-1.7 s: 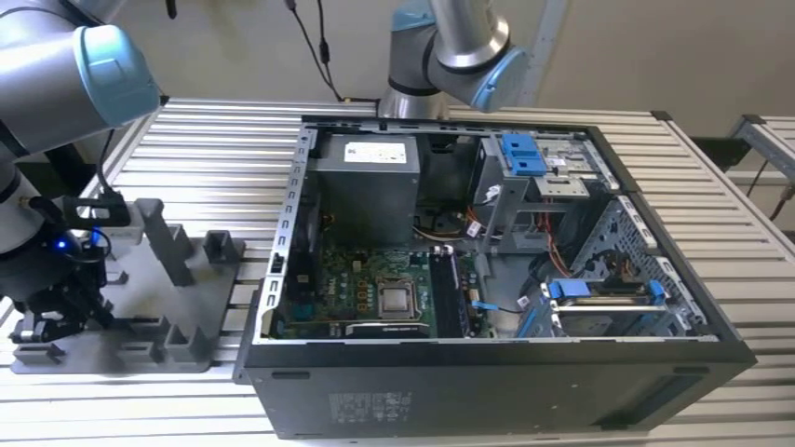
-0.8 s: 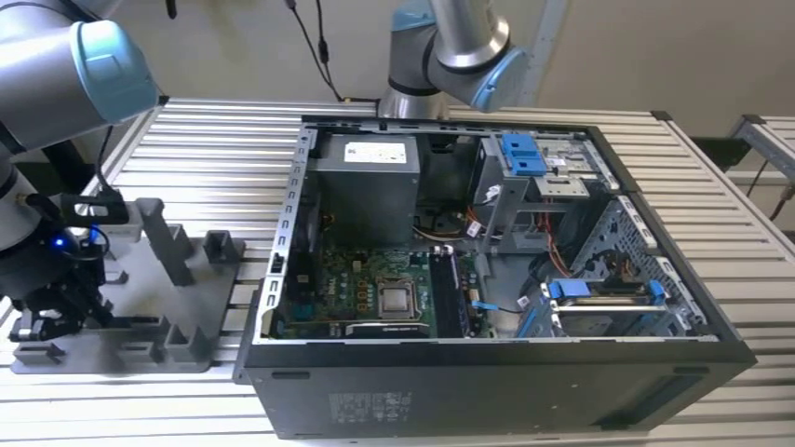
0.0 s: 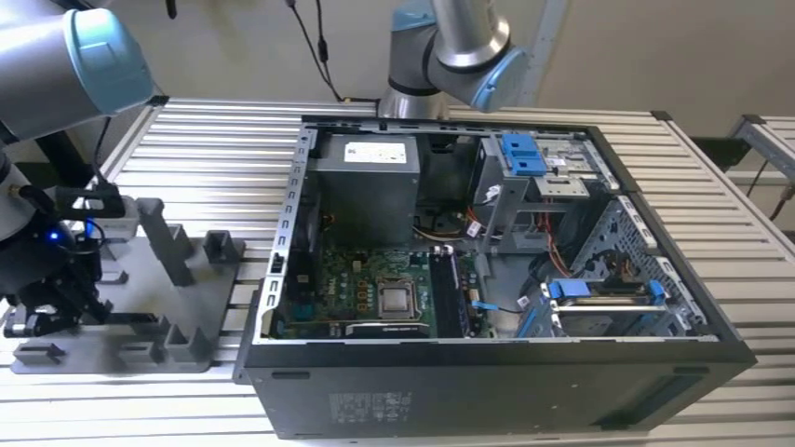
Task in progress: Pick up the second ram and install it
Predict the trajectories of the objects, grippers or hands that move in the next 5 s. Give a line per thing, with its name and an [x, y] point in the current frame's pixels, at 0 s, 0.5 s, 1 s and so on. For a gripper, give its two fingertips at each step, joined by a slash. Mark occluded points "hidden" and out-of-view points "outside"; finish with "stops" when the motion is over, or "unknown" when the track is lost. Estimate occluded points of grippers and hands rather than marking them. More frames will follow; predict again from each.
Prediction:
RAM stick: [94, 319] [93, 318] [92, 316] [90, 315] [87, 311] [84, 308] [81, 304] [77, 299] [73, 293] [69, 287] [65, 282]
gripper: [103, 321]/[101, 324] [101, 320]/[100, 323] [100, 319]/[99, 322] [98, 317]/[97, 320] [96, 314]/[94, 317] [92, 310]/[91, 313] [88, 306]/[87, 309] [84, 302]/[83, 305] [79, 296]/[78, 299] [74, 290]/[72, 294] [68, 285]/[67, 288]

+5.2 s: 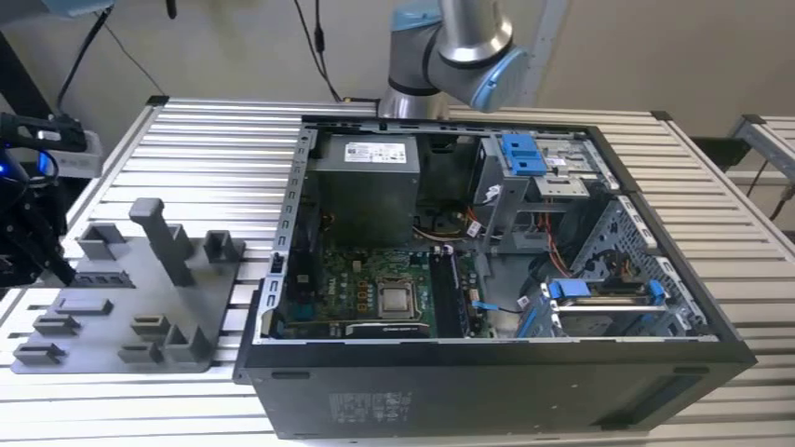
RAM stick: [63, 279] [59, 273] [54, 268] [48, 263] [44, 258] [39, 252] [34, 247] [29, 242] [24, 236] [19, 229] [12, 222]
gripper: [66, 282]/[64, 286] [61, 277]/[59, 280] [56, 272]/[54, 275] [52, 268]/[51, 271] [48, 263]/[46, 266] [43, 257]/[41, 260] [37, 252]/[35, 255] [33, 247]/[30, 250] [26, 240]/[24, 243] [20, 233]/[17, 236] [13, 226]/[11, 229]

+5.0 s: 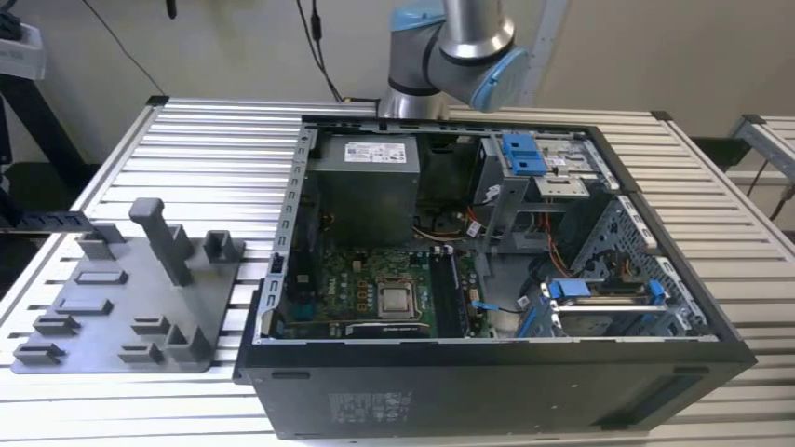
RAM stick: [12, 222] [9, 218] [6, 215] [2, 211] [0, 208] [0, 205] [0, 202] [0, 200] [5, 199] [14, 199] [23, 199]
gripper: [13, 226]/[11, 229] [7, 220]/[4, 223] [3, 215]/outside [2, 214]/outside [6, 214]/[3, 218] [8, 213]/[6, 217] [1, 205]/outside [0, 204]/outside [9, 204]/[6, 208] [20, 204]/[18, 207] [30, 204]/[28, 207]

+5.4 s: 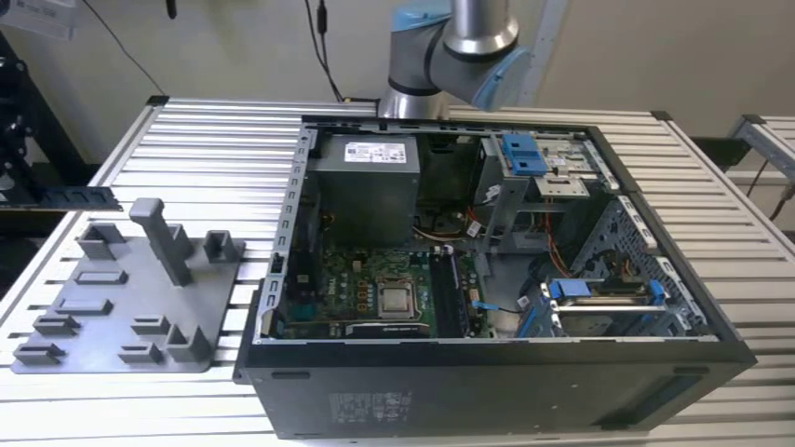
RAM stick: [30, 199] [39, 198] [49, 198] [58, 198] [67, 197] [76, 196] [85, 196] [94, 195] [107, 195] [127, 195] [145, 195]
gripper: [39, 204]/[36, 207] [49, 204]/[47, 207] [58, 203]/[56, 207] [67, 203]/[65, 207] [68, 202]/[66, 205] [71, 200]/[69, 203] [84, 200]/[82, 203] [98, 200]/[96, 203] [114, 199]/[113, 203] [131, 199]/[130, 202] [149, 199]/[148, 202]

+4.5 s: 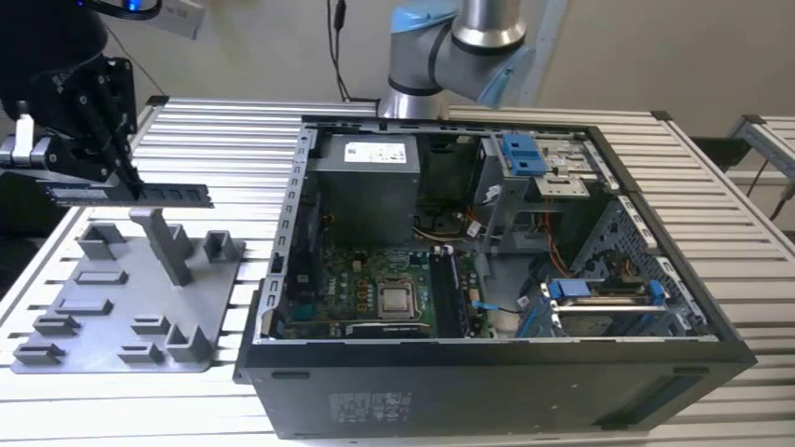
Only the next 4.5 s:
RAM stick: [127, 195] [145, 195] [163, 195] [178, 195] [194, 195] [210, 195] [223, 195] [237, 195] [252, 195] [268, 195]
gripper: [131, 199]/[130, 202] [149, 199]/[148, 202] [166, 199]/[165, 202] [182, 198]/[180, 202] [197, 198]/[196, 201] [213, 198]/[212, 201] [228, 198]/[227, 201] [243, 197]/[242, 201] [257, 197]/[256, 200] [271, 197]/[270, 200]

